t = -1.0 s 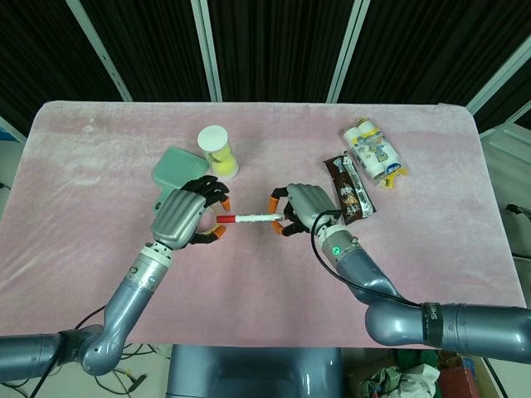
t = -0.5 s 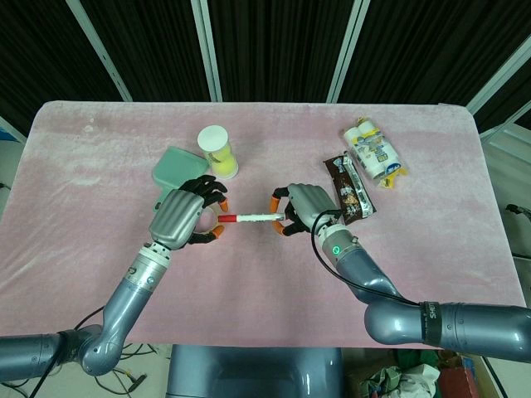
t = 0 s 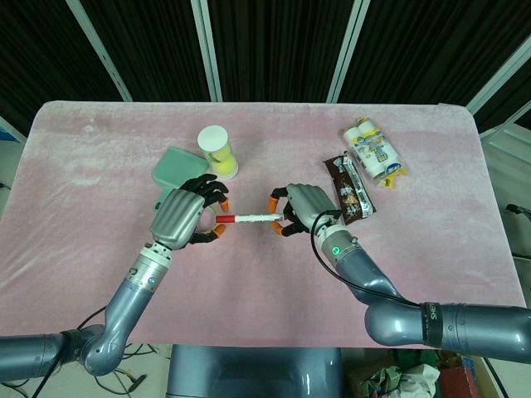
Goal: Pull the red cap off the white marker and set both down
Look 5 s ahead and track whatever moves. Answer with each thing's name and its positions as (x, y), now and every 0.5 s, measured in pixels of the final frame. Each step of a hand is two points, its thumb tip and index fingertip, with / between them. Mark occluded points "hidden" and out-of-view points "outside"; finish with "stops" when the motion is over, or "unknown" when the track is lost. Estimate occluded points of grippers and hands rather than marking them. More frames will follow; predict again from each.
white marker: (256, 218) (257, 218) (258, 219) (260, 218) (268, 215) (290, 213) (307, 228) (300, 237) (296, 239) (294, 246) (297, 247)
red marker cap: (225, 219) (227, 219) (227, 219) (227, 219) (219, 217) (194, 216) (169, 230) (171, 247) stops
left robot hand: (223, 226)/(227, 211) (226, 225)/(227, 213) (227, 224)/(228, 214) (227, 224)/(228, 214) (218, 222)/(219, 212) (194, 221)/(194, 210) (168, 235)/(168, 224) (164, 251)/(166, 235) (162, 254)/(166, 212) (153, 246)/(154, 196) (140, 247)/(141, 197)
right robot hand: (273, 222)/(271, 213) (274, 222)/(272, 213) (275, 223)/(273, 214) (276, 223)/(275, 214) (287, 220)/(285, 211) (307, 219)/(306, 209) (323, 234)/(322, 225) (315, 243)/(314, 235) (310, 245)/(310, 237) (308, 250)/(307, 238) (311, 250)/(309, 218)

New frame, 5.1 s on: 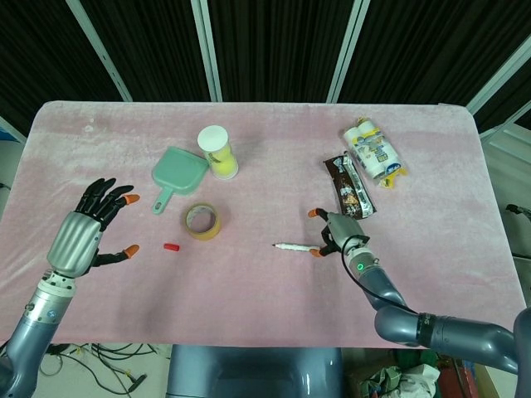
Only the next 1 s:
left robot hand: (138, 247)/(139, 197) (91, 262)/(80, 205) (52, 289)/(34, 233)
right robot hand: (311, 250)/(309, 214) (390, 231)/(396, 172) (448, 289)/(457, 235)

